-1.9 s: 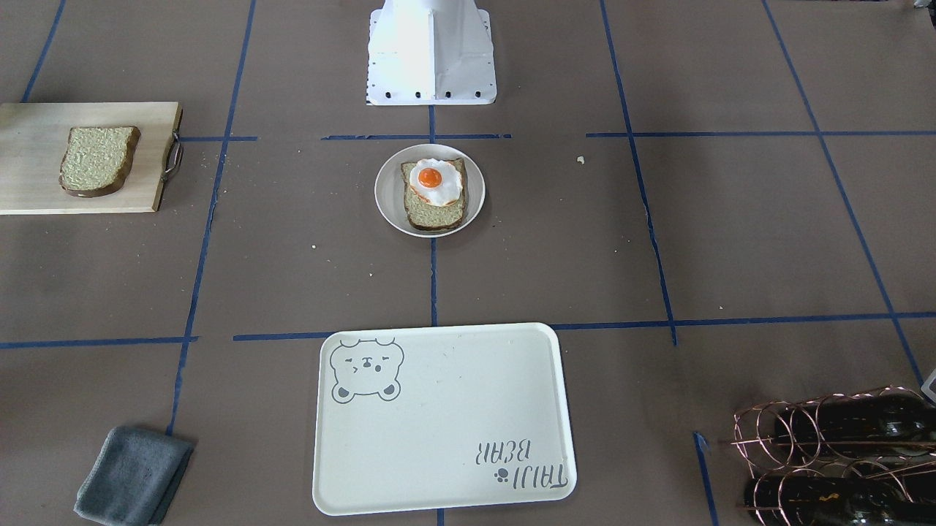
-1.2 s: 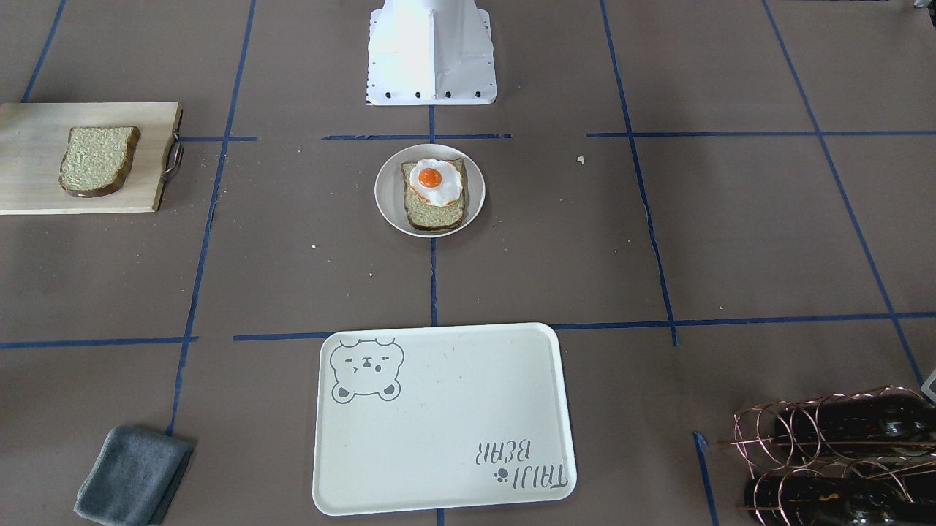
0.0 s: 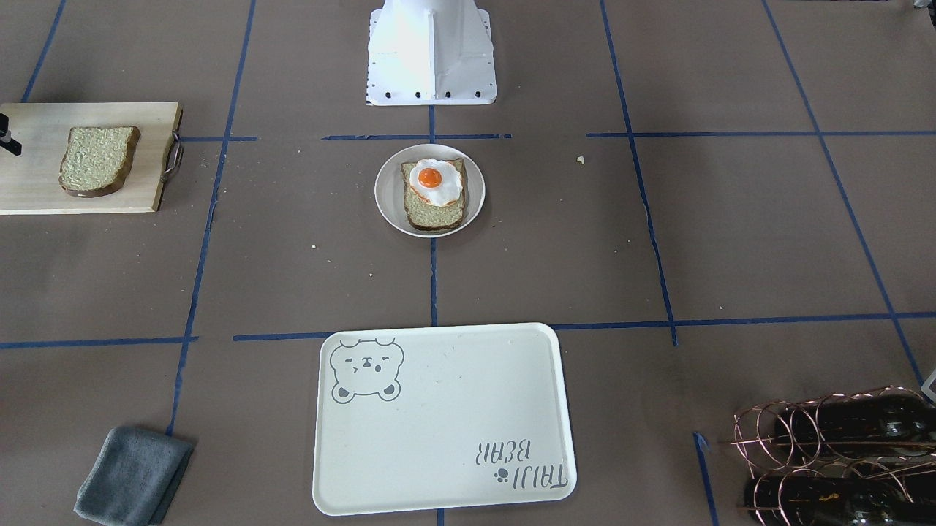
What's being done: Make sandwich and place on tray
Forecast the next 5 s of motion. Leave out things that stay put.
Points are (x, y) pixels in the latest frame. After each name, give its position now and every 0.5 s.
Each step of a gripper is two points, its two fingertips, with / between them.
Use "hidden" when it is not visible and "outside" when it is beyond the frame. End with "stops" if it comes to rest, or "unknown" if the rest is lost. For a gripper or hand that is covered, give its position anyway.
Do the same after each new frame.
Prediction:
plain bread slice: (98, 159) (98, 159) (99, 159) (101, 159) (101, 159) (101, 159) (101, 159) (101, 159) (104, 158) (108, 157) (128, 158)
robot's right gripper: (19, 152)/outside (71, 163)/(22, 173) (82, 171)/(49, 177) (83, 165)/(57, 170) (80, 159)/(54, 164) (85, 158)/(59, 163) (90, 158)/(69, 162) (85, 160)/(77, 161) (87, 158)/(79, 160) (84, 157)/(81, 157) (89, 147)/(87, 148)

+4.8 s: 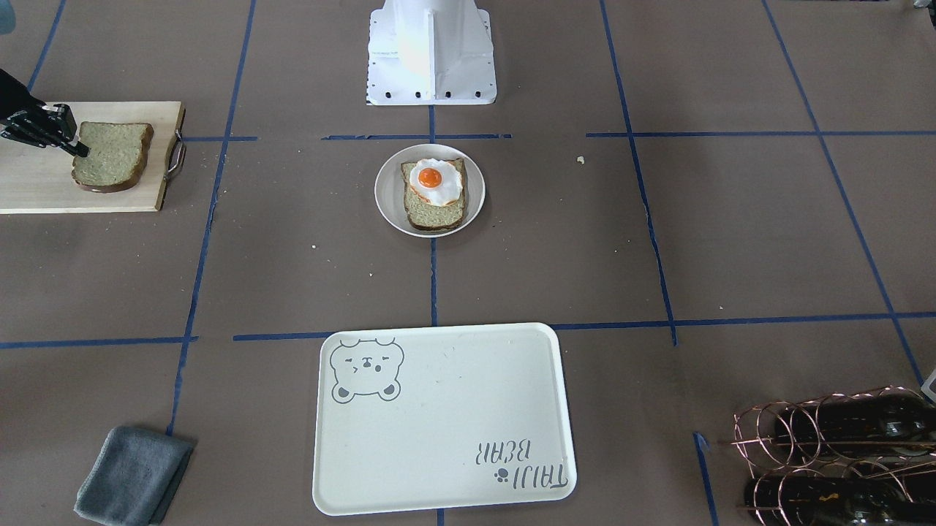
plain bread slice: (111, 156) (163, 161) (216, 166) (290, 172) (365, 179) (437, 186) stops
robot's left gripper: outside outside outside outside outside outside outside outside outside outside/(921, 146) (837, 178)/(795, 160)
robot's right gripper: (86, 154)/(84, 154) (100, 140)/(98, 141) (198, 167)/(196, 169) (329, 177)/(327, 178) (399, 181)/(396, 182) (413, 184)/(411, 185) (411, 184)/(409, 185) (410, 183)/(408, 184) (416, 181)/(404, 185) (422, 173)/(385, 185) (369, 169)/(329, 175)

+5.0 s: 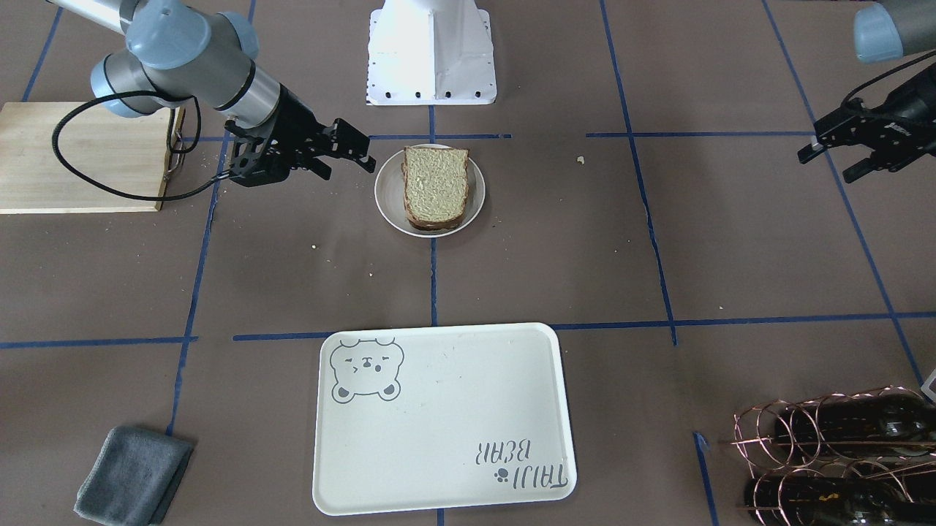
plain bread slice: (436, 186) (436, 186) (436, 186) (436, 186) (436, 186) (436, 185) (437, 185) (436, 185) (427, 189) (420, 204) (432, 276)
round white plate: (430, 190) (430, 190) (430, 190) (430, 190) (430, 190) (430, 190) (430, 190) (429, 190) (421, 193) (416, 208) (427, 282)
bread slice with egg: (434, 194) (434, 194) (434, 194) (434, 194) (434, 194) (435, 194) (435, 193) (435, 193) (426, 196) (420, 210) (430, 282)
robot's left gripper: (845, 178)/(803, 160) (689, 176)/(654, 166) (556, 169)/(529, 165) (503, 176)/(479, 175) (493, 179)/(472, 178) (481, 181)/(466, 180) (479, 185)/(469, 185) (476, 186)/(472, 186) (467, 182)/(465, 182) (453, 180)/(451, 181) (439, 235)/(438, 236)
robot's right gripper: (374, 168)/(334, 175) (296, 171)/(256, 175) (251, 171)/(211, 176) (248, 173)/(207, 177) (248, 174)/(208, 179) (248, 175)/(208, 179) (249, 175)/(209, 179) (250, 175)/(209, 179) (250, 174)/(209, 179) (248, 173)/(207, 178) (241, 170)/(201, 174)

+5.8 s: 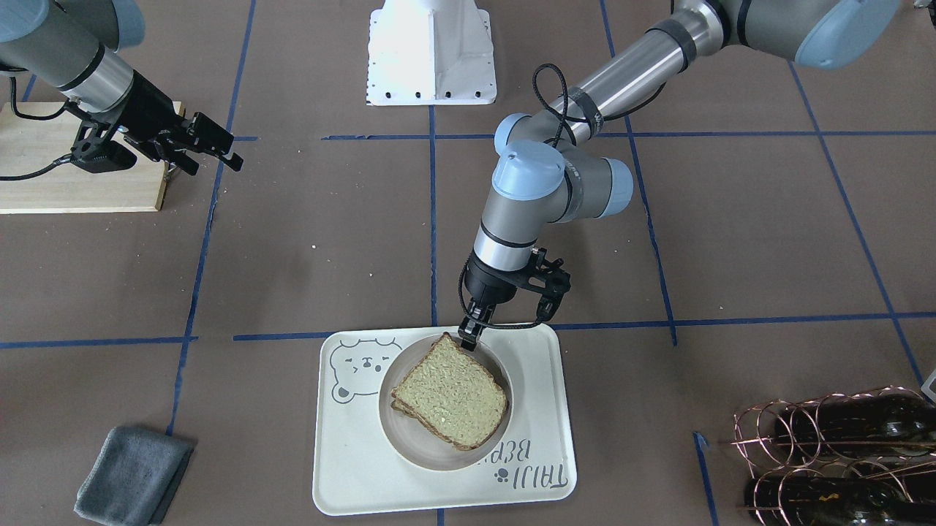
robot's left gripper: (467, 349)/(466, 351) (464, 347)/(463, 349) (462, 346)/(460, 349) (465, 339)/(460, 345) (497, 287)/(492, 292) (601, 230)/(592, 230) (775, 230)/(761, 226) outside/(913, 203) outside/(932, 164) outside/(928, 147) outside/(929, 148)
robot's right gripper: (239, 167)/(199, 171) (239, 167)/(199, 171) (239, 167)/(198, 171) (239, 167)/(199, 171) (231, 167)/(191, 170) (149, 177)/(104, 182) outside outside outside outside outside

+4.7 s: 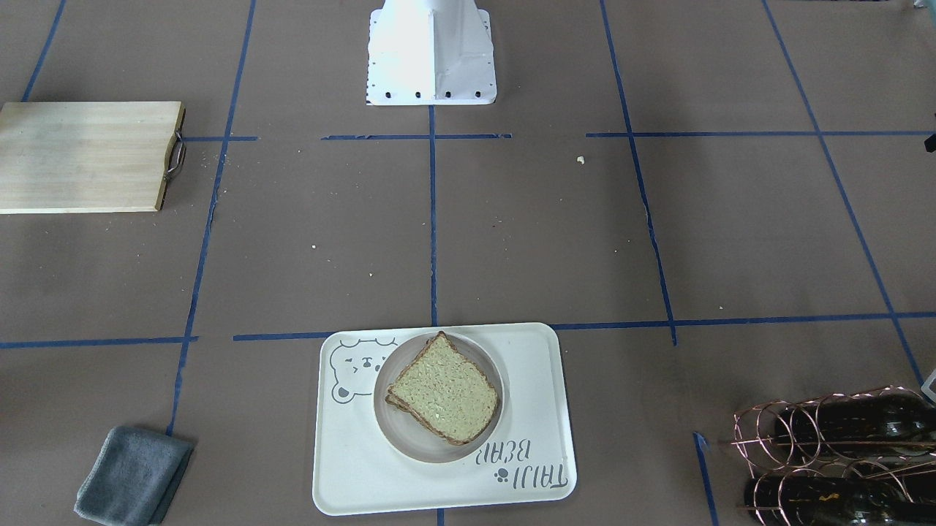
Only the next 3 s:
robot's left gripper: outside/(928, 148) outside/(930, 148) outside/(934, 149) outside outside outside outside

